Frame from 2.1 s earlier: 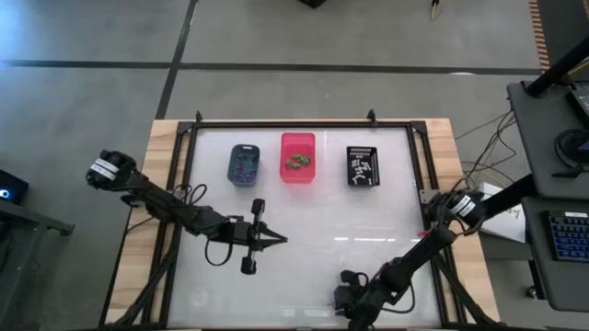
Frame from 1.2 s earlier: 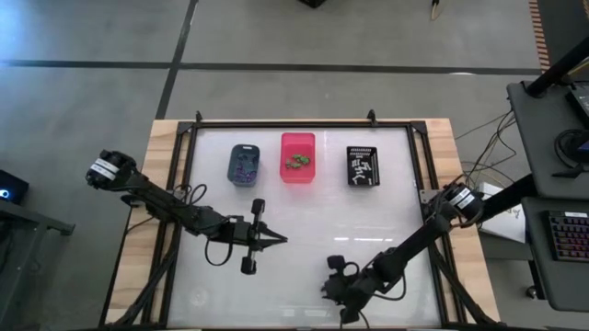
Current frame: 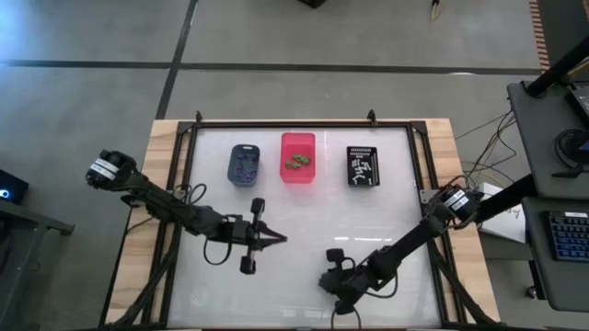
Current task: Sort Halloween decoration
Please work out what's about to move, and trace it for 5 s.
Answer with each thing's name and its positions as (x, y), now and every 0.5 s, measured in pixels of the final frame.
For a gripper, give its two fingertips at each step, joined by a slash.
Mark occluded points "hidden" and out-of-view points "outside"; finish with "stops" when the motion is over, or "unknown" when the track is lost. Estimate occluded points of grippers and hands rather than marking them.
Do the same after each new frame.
purple spider decoration: (319, 284) (301, 267) (265, 205) (254, 170) (245, 166) hidden hidden (244, 168) stops
robot's left gripper: (287, 239)/(287, 239) (265, 235)/(265, 235) (250, 230)/(250, 230) (239, 220)/(239, 220) (231, 208)/(231, 208) (232, 209)/(232, 209) (238, 214)/(238, 214) (245, 219)/(245, 219) stops
robot's right gripper: (321, 284)/(321, 284) (303, 268)/(303, 268) (268, 208)/(268, 208) (255, 169)/(255, 169) (242, 160)/(242, 160) (241, 164)/(242, 160) (262, 183)/(263, 176) (314, 232)/(313, 224) (344, 265)/(342, 256) (345, 268)/(342, 260) (343, 267)/(342, 264)

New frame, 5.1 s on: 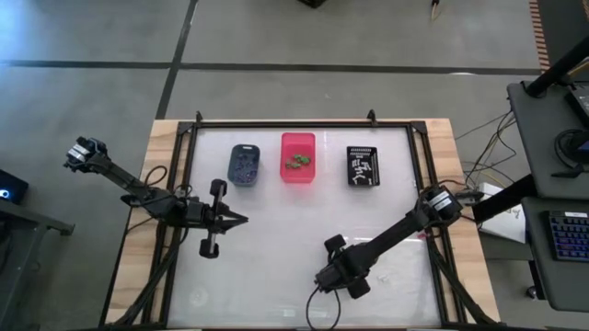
robot's right gripper: (343, 267)/(342, 265) (332, 248)/(332, 248) (350, 171)/(350, 171) (370, 161)/(370, 161) (364, 159)/(368, 155) (349, 187)/(353, 182) (348, 239)/(349, 232) (366, 274)/(366, 269) (380, 280)/(380, 276) stops

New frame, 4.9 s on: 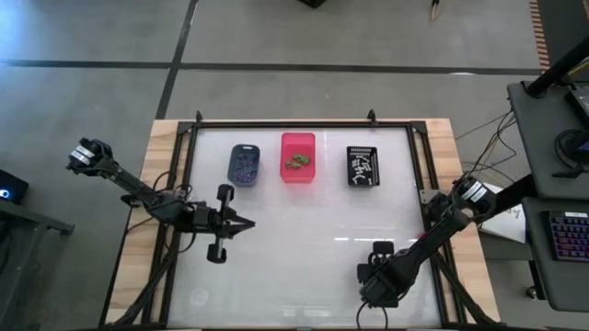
robot's right gripper: (381, 278)/(381, 273) (380, 276)/(379, 273) (372, 268)/(372, 268) (340, 228)/(340, 228) (336, 176)/(336, 176) (362, 164)/(362, 164) (363, 161)/(364, 160) (362, 162)/(366, 160) (353, 163)/(357, 161) (339, 205)/(341, 202) (343, 233)/(346, 230)

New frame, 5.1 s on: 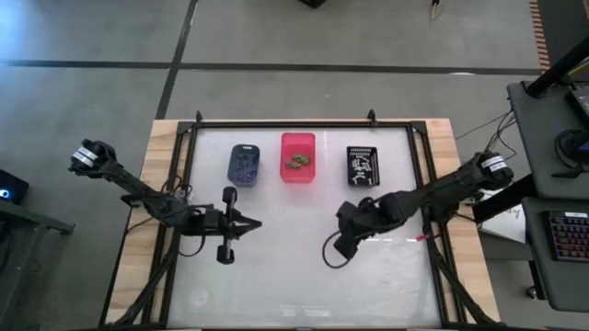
robot's right gripper: (344, 237)/(347, 233) (350, 253)/(353, 249) (361, 271)/(364, 267) (363, 273)/(366, 269) (381, 288)/(385, 285) (391, 294)/(391, 288) (390, 286)/(390, 280) (387, 283)/(387, 278) (386, 280)/(386, 277) (378, 275)/(378, 275) (344, 240)/(344, 240)

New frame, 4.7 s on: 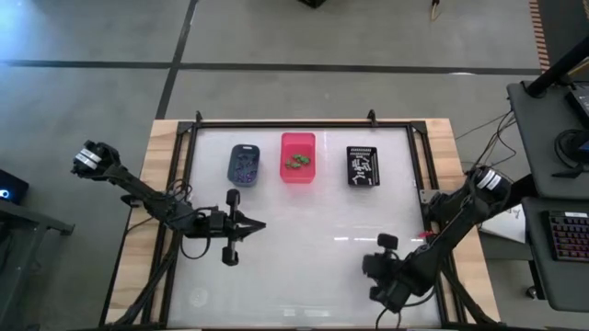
robot's left gripper: (265, 225)/(265, 225) (265, 225)/(265, 225) (265, 225)/(265, 225) (267, 225)/(267, 225) (270, 224)/(270, 224) (253, 207)/(253, 207) (227, 184)/(227, 184) (227, 192)/(227, 192) (228, 172)/(228, 172) stops
robot's right gripper: (369, 266)/(369, 266) (337, 206)/(337, 206) (355, 149)/(355, 149) (362, 151)/(362, 151) (359, 152)/(364, 151) (338, 172)/(341, 167) (361, 170)/(362, 167) (372, 188)/(372, 185) (372, 191)/(372, 188) stops

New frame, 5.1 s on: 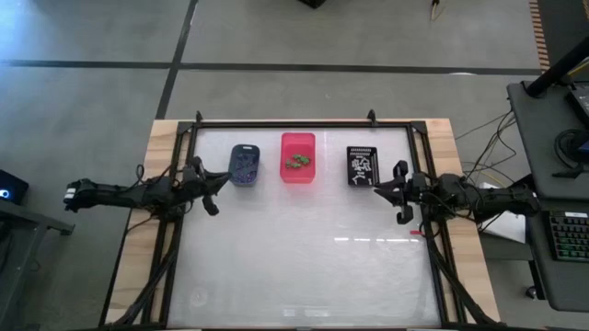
robot's left gripper: (232, 174)/(232, 174) (234, 176)/(234, 176) (235, 177)/(235, 177) (231, 167)/(231, 167) (239, 171)/(239, 171) (243, 174)/(243, 174) (241, 172)/(241, 172) (238, 170)/(238, 170) (227, 162)/(227, 162) (206, 151)/(206, 151) (197, 148)/(197, 148)
robot's right gripper: (370, 193)/(369, 190) (370, 193)/(369, 190) (378, 193)/(376, 190) (381, 187)/(383, 186) (373, 190)/(374, 189) (408, 189)/(410, 188) (415, 177)/(415, 177) (409, 171)/(409, 171) (414, 169)/(414, 169) (417, 183)/(418, 183) (415, 184)/(415, 184)

